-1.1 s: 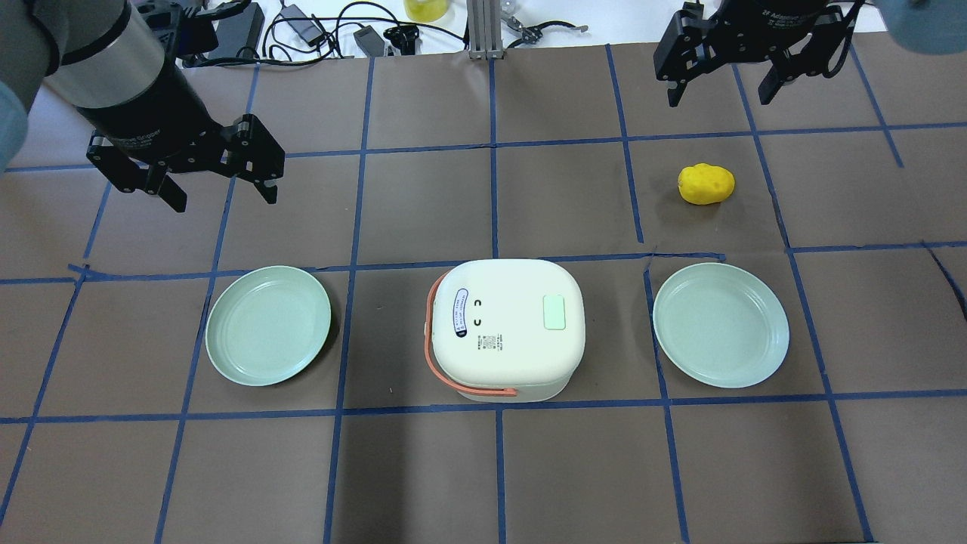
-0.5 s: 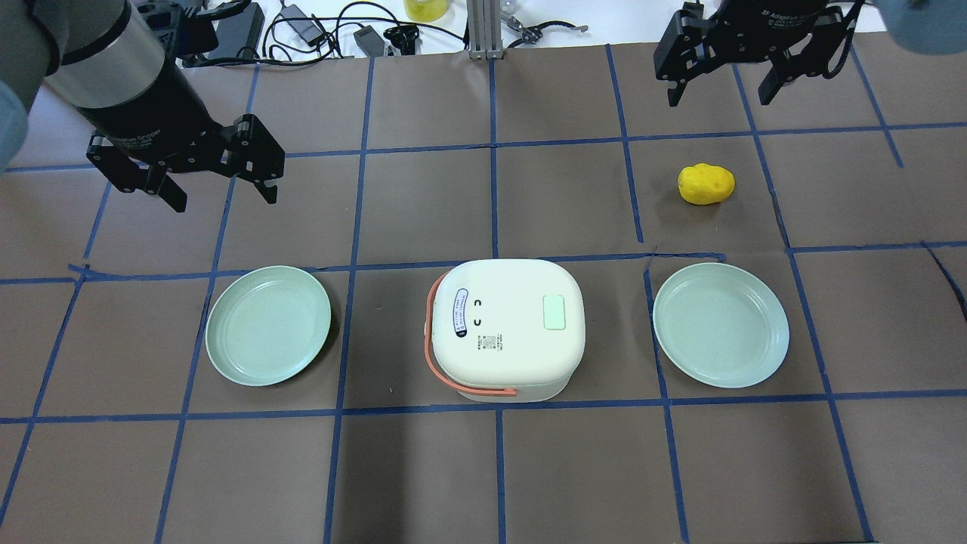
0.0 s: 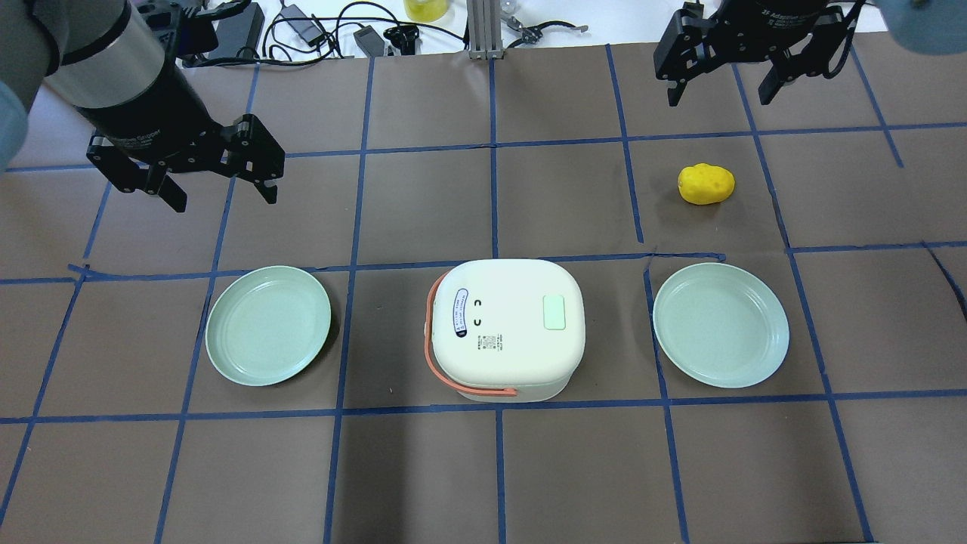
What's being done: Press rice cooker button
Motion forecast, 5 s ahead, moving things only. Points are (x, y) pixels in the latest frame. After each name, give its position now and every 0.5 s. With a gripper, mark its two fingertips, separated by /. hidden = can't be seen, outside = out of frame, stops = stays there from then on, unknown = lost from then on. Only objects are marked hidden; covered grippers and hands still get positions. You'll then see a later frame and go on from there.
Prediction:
white rice cooker lid: (509, 323) (509, 323) (509, 323) (509, 323) (509, 323) (509, 323) (509, 323) (505, 316) (483, 296) (456, 292) (434, 289)
robot's right gripper: (676, 98)/(761, 97) (676, 98)/(760, 97) (668, 106)/(751, 107) (664, 144)/(691, 145) (605, 229)/(605, 229) (560, 294)/(560, 294) (554, 311)/(554, 311) (555, 279)/(575, 279) (577, 197)/(649, 192) (652, 119)/(735, 116) (673, 105)/(757, 99)

